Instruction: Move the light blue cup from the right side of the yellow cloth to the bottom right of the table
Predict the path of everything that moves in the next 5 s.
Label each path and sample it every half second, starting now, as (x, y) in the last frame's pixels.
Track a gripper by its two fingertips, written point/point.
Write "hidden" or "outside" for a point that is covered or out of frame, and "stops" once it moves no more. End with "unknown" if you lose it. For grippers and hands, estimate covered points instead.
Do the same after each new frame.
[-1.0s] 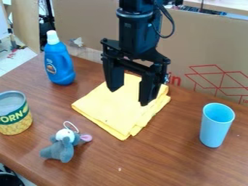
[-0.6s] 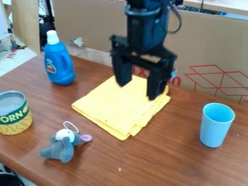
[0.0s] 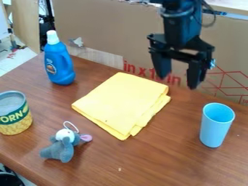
light blue cup: (216, 125) (216, 125) (216, 125) (215, 124) (214, 124) (215, 125) (201, 160) (184, 180) (173, 184) (172, 183) (171, 181)
black robot gripper: (163, 78)/(192, 89) (178, 96)/(206, 105) (189, 109)/(215, 118) (192, 114)/(209, 120) (197, 116)/(205, 117) (196, 113)/(205, 115) (182, 146)/(191, 150) (165, 165)/(173, 169) (154, 169)/(161, 174) (153, 159)/(169, 169) (151, 125)/(179, 144)

